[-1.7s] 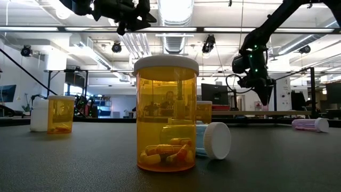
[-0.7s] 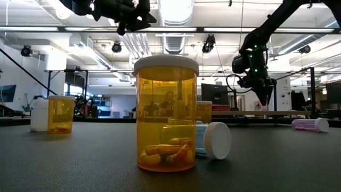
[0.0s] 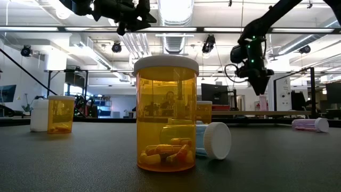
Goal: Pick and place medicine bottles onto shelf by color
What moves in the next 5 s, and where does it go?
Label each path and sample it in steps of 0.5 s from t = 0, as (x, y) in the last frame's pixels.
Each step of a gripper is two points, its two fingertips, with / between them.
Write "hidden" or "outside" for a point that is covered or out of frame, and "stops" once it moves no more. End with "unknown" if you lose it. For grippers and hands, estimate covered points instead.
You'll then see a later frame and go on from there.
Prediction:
robot's left gripper: (150, 25)/(155, 21) (150, 25)/(155, 21) (150, 29)/(155, 25) (153, 31)/(157, 27) (151, 15)/(154, 7) (149, 9)/(151, 0) (149, 10)/(151, 2) stops
robot's right gripper: (259, 94)/(263, 93) (253, 76)/(259, 75) (237, 57)/(243, 58) (231, 53)/(236, 57) (218, 67)/(220, 70) (209, 70)/(209, 73) (209, 89)/(211, 91) (207, 94)/(211, 96) (204, 94)/(203, 94) (202, 101)/(201, 102) (202, 105)/(202, 107)

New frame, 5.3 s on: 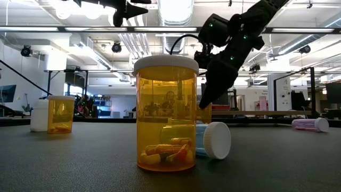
amber pill bottle: (202, 114) (208, 106) (216, 97) (229, 89) (239, 98) (243, 102) stops
robot's right gripper: (201, 105)/(202, 107) (201, 105)/(202, 107) (212, 81)/(213, 85) (226, 86)/(235, 87) (236, 94)/(246, 94) (239, 100)/(249, 99) (239, 101)/(249, 100) (236, 99)/(245, 98) (236, 98)/(246, 97) stops

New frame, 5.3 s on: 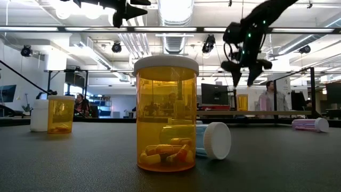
white medicine bottle: (40, 116) (40, 116) (40, 116) (40, 116) (40, 116) (40, 116) (39, 116) (54, 97) (69, 79) (84, 61) (126, 56)
robot's left gripper: (147, 12)/(150, 4) (148, 18)/(149, 6) (95, 29)/(100, 13) (46, 63)/(57, 58) (38, 77)/(39, 76) (43, 86)/(33, 85) (42, 103)/(32, 103) (44, 107)/(36, 108) (43, 102)/(40, 102) (85, 55)/(86, 49) (158, 37)/(160, 32)
robot's right gripper: (235, 85)/(247, 84) (228, 60)/(239, 61) (220, 45)/(229, 50) (220, 45)/(228, 49) (220, 45)/(228, 50) (220, 46)/(228, 50) (220, 46)/(228, 49) (220, 46)/(228, 49) (221, 46)/(229, 50) stops

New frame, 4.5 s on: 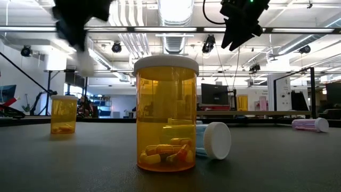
white medicine bottle: (84, 61) (126, 56) (168, 51) (195, 52) (199, 62) (204, 94) (200, 101) (196, 108) (194, 113) stops
robot's left gripper: (85, 55)/(86, 49) (158, 37)/(160, 32) (179, 45)/(183, 42) (182, 50)/(185, 48) (192, 59)/(195, 56) (196, 88)/(200, 86) (193, 101)/(198, 99) (183, 109)/(187, 108) (185, 108)/(191, 106) (187, 91)/(193, 88) (156, 42)/(161, 34)
robot's right gripper: (223, 47)/(230, 50) (223, 47)/(230, 50) (239, 50)/(246, 51) (237, 48)/(245, 49) (232, 47)/(240, 48) (232, 48)/(240, 49) (232, 48)/(240, 49) (232, 48)/(240, 49) (232, 48)/(240, 49) (232, 48)/(239, 49) (216, 48)/(222, 51)

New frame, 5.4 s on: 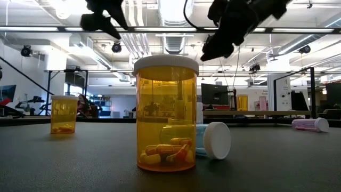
white medicine bottle: (195, 114) (195, 114) (195, 114) (199, 110) (207, 98) (214, 93) (221, 101) stops
robot's left gripper: (118, 39)/(125, 30) (121, 30)/(127, 19) (118, 24)/(123, 13) (118, 25)/(123, 14) (119, 25)/(124, 14) (118, 23)/(123, 13) (114, 18)/(119, 8) stops
robot's right gripper: (204, 50)/(201, 58) (196, 86)/(196, 90) (192, 103)/(193, 106) (193, 107)/(194, 109) (202, 76)/(204, 78) (207, 88)/(213, 89) (213, 98)/(220, 98) (217, 99)/(224, 100) (219, 99)/(226, 100) stops

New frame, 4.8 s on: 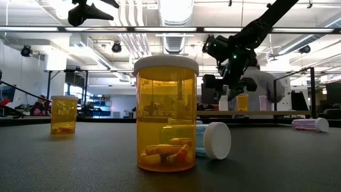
small clear pink bottle: (180, 114) (180, 114) (180, 114) (180, 114) (180, 114) (180, 114) (180, 114) (180, 114) (185, 110) (205, 91) (212, 88)
robot's left gripper: (114, 19)/(118, 9) (113, 19)/(118, 8) (114, 19)/(118, 9) (115, 20)/(119, 9) (115, 16)/(118, 4) (113, 17)/(116, 6) (115, 19)/(118, 8) (116, 19)/(119, 8) (116, 19)/(119, 8) (117, 17)/(121, 5) (119, 14)/(121, 2)
robot's right gripper: (219, 99)/(228, 100) (217, 80)/(227, 82) (206, 38)/(211, 46) (204, 47)/(208, 57) (189, 80)/(193, 88) (179, 85)/(183, 90) (175, 105)/(179, 107) (174, 106)/(178, 107) (177, 102)/(180, 104) (205, 73)/(208, 74) (206, 83)/(211, 84)

